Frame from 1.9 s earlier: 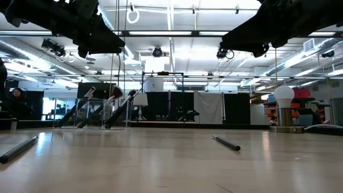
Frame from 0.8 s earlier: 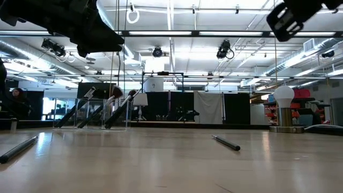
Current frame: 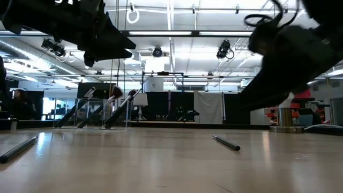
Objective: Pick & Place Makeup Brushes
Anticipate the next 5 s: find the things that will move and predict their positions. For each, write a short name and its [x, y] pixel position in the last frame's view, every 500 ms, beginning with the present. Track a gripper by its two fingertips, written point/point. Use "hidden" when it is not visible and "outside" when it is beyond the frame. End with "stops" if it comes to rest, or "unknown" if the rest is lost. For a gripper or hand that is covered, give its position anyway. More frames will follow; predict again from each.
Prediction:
slim black makeup brush: [226, 143] [238, 143] [247, 135] [255, 108] [282, 26] [308, 3] [246, 11] [162, 22] [97, 46] [81, 70] [70, 91]
robot's left gripper: [132, 54]/[135, 46] [131, 48]/[135, 38] [128, 44]/[130, 34] [157, 44]/[161, 37] [201, 11]/outside outside outside outside [98, 45]/[99, 46] [91, 56]/[92, 56] [83, 79]/[84, 80]
robot's right gripper: [236, 103]/[236, 109] [216, 139]/[220, 138] [230, 154]/[230, 153] [232, 136]/[232, 136] outside outside outside outside outside stops

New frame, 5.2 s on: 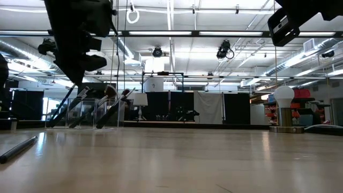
slim black makeup brush: [64, 100] [66, 108] stops
slim black makeup brush: [19, 150] [19, 150] [19, 150] [19, 150] [23, 148] [33, 145] [43, 142] [46, 142] [98, 112] [186, 49] [221, 13]
robot's left gripper: [78, 84]/[80, 85] [82, 68]/[92, 71] [113, 42]/[119, 29] [26, 127]/[40, 118] [24, 143]/[44, 139] [43, 147]/[49, 147] [47, 151]/[53, 154] [42, 158]/[43, 159] [107, 117]/[108, 117] [224, 25]/[226, 24] [239, 9]/[241, 8]
robot's right gripper: outside outside outside/[268, 0] outside/[268, 4] outside/[268, 7] outside/[268, 10] outside/[269, 13] outside/[269, 13] [280, 7]/[265, 22] [254, 63]/[244, 74] [272, 5]/[257, 20]

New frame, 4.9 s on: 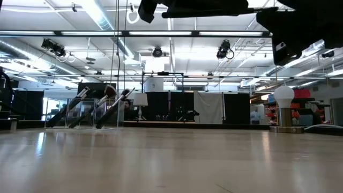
slim black makeup brush: [220, 12] [225, 16] [228, 47] [206, 68] [185, 90] [126, 55] [105, 73] [95, 85] [92, 105] [91, 109] [91, 109]
robot's left gripper: [239, 8]/[241, 7] [247, 15]/[251, 13] [242, 38]/[255, 34] [241, 70]/[251, 69] [207, 92]/[208, 93] [142, 52]/[143, 51] [118, 65]/[119, 65] [106, 79]/[107, 79] [103, 83]/[108, 84] [129, 38]/[133, 37] [134, 40]/[134, 40]
robot's right gripper: [274, 4]/[256, 22] [268, 10]/[265, 13] [262, 34]/[261, 34] [248, 47]/[248, 47] [259, 19]/[252, 26] [265, 15]/[255, 26] [265, 13]/[255, 25] [264, 13]/[255, 25] [264, 13]/[255, 25] [278, 1]/[267, 13] [296, 16]/[295, 17]

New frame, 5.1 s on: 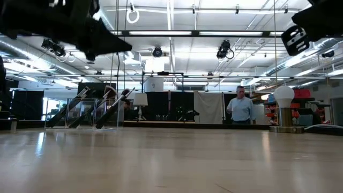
robot's left gripper: [132, 47]/[132, 47] [112, 51]/[112, 51] [100, 44]/[100, 44] [94, 50]/[94, 50] [95, 50]/[94, 49] [95, 49]/[94, 48] [95, 49]/[94, 48] [95, 49]/[94, 48] [95, 49]/[94, 48] [95, 49]/[94, 48] [89, 49]/[87, 47]
robot's right gripper: [295, 19]/[294, 19] [284, 29]/[284, 29] [280, 52]/[280, 52] [273, 58]/[273, 58] [274, 59]/[273, 60] [275, 53]/[273, 54] [274, 46]/[273, 48] [274, 49]/[273, 51] stops

